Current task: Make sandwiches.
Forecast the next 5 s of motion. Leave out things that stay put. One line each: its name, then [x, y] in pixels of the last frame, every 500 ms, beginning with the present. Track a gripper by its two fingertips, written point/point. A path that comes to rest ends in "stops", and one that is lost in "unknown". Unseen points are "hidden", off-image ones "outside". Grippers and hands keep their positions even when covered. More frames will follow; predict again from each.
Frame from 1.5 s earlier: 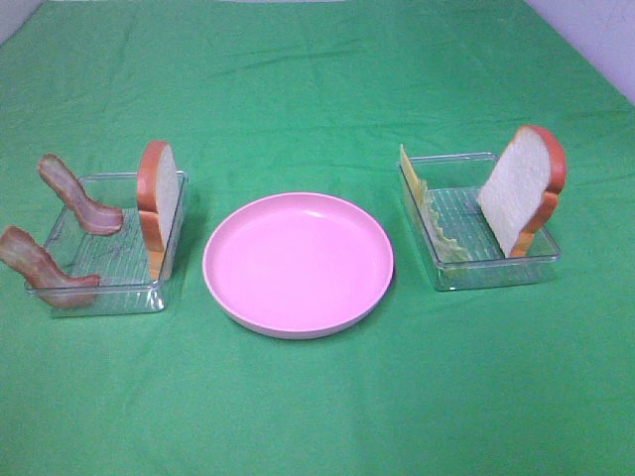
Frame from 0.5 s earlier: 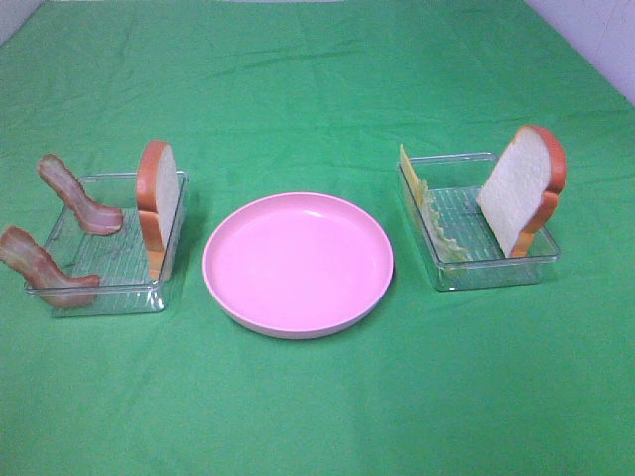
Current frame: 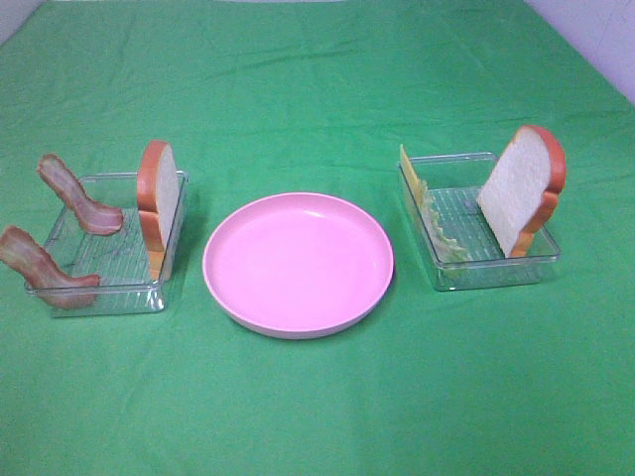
white bread slice: [157, 208] [157, 208] [157, 208] [157, 208] [157, 208] [157, 208] [157, 210] [142, 166] [159, 91] [255, 162] [291, 210]
left gripper: outside outside outside outside [38, 160]/[126, 162] [107, 196]/[187, 198] [135, 205]/[177, 207] [123, 153]/[145, 155] [119, 81]/[147, 81] [205, 169]/[232, 159] [245, 218]/[270, 205]

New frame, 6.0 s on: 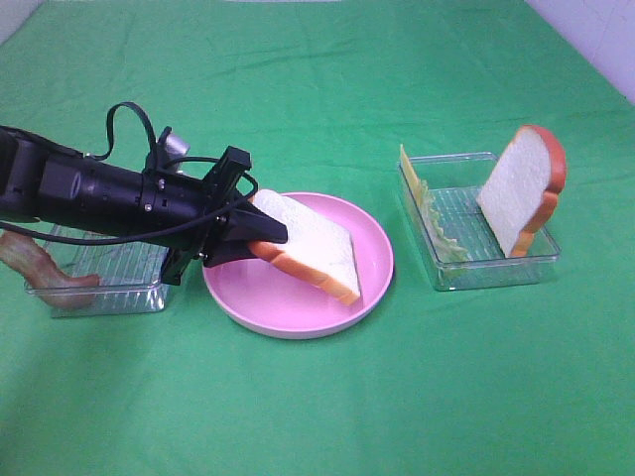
white bread slice: [305, 246] [300, 254] [274, 252] [292, 250] [291, 256] [285, 263] [284, 267] stops
left gripper: [266, 254]/[288, 239] [263, 260]/[293, 231] [236, 240]/[269, 214] [257, 235]/[292, 216] [242, 232]/[282, 226] [171, 193]/[226, 194] [76, 130]/[150, 131] [0, 67]/[46, 66] outside outside outside

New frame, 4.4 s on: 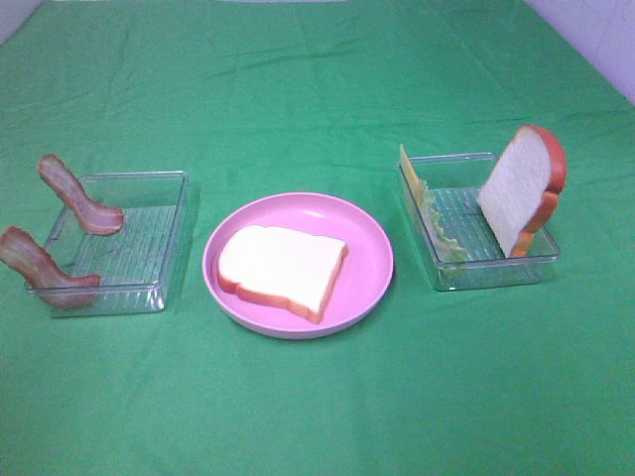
green lettuce leaf: [440, 230] [440, 230] [440, 230] [440, 230] [440, 230] [440, 230] [441, 227] [453, 201] [375, 184] [275, 168] [235, 229]
right gripper: outside outside [623, 106]/[633, 114] [560, 109]/[602, 116] [471, 137]/[536, 141] [426, 183]/[485, 184] [422, 215]/[465, 215] [444, 185]/[457, 185] [369, 165]/[376, 168] [269, 149]/[276, 153] [230, 210]/[237, 213]

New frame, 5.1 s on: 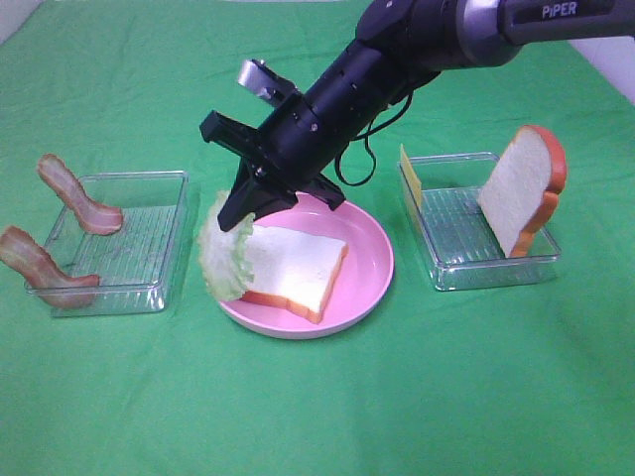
green lettuce leaf: [225, 247] [280, 265] [288, 268] stops
left gripper: outside outside outside outside outside outside outside outside outside [0, 205]/[38, 203] [0, 251]/[57, 248]
right gripper: [220, 227]/[227, 231] [290, 245]/[300, 247] [270, 192]/[339, 192] [377, 153]/[461, 141] [483, 113]/[582, 89] outside outside outside outside outside outside

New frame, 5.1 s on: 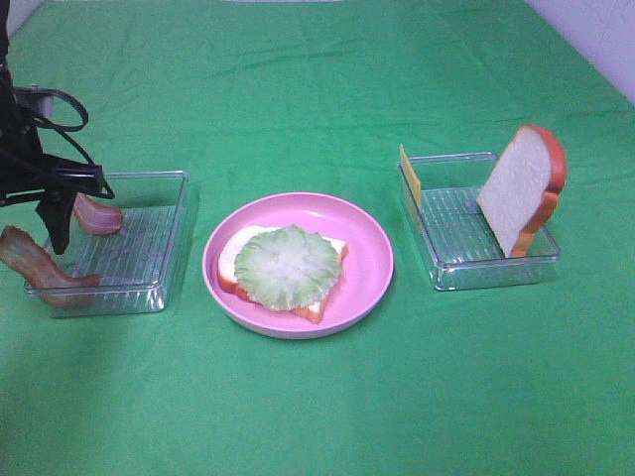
bacon strip: [46, 271] [47, 271] [55, 269] [89, 223] [195, 138] [265, 190] [321, 238] [297, 252] stops
left gripper: [0, 257]/[60, 254] [6, 263]/[59, 263] [34, 257]/[44, 257] [74, 208]/[81, 208] [182, 128]/[190, 123] [253, 183]/[262, 178] [307, 233]/[316, 228] [255, 240]/[275, 236] [195, 196]/[267, 189] [73, 114]/[157, 114] [15, 134]/[92, 131]

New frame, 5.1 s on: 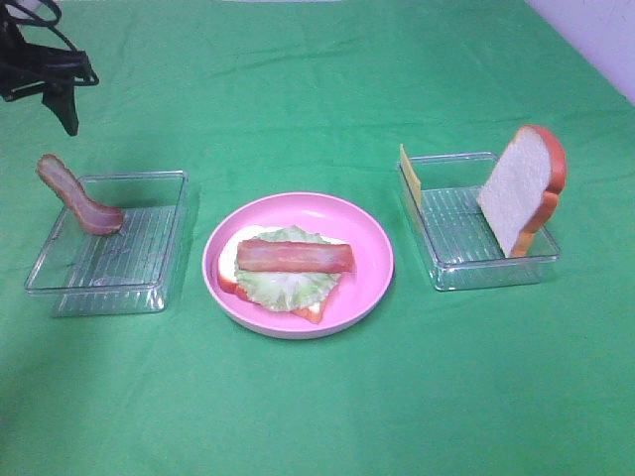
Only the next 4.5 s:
bacon strip: [77, 198] [78, 198] [81, 199] [96, 189] [142, 127] [303, 126] [304, 176] [294, 230] [280, 243] [280, 243]
left gripper: [0, 139]/[74, 136] [36, 196]/[103, 187] [59, 192]/[96, 187] [84, 179]/[92, 176] [134, 118]/[141, 112] [290, 118]/[298, 111] [287, 167]/[295, 161] [272, 219]/[280, 215] [216, 192]/[286, 194] [66, 73]/[160, 89]

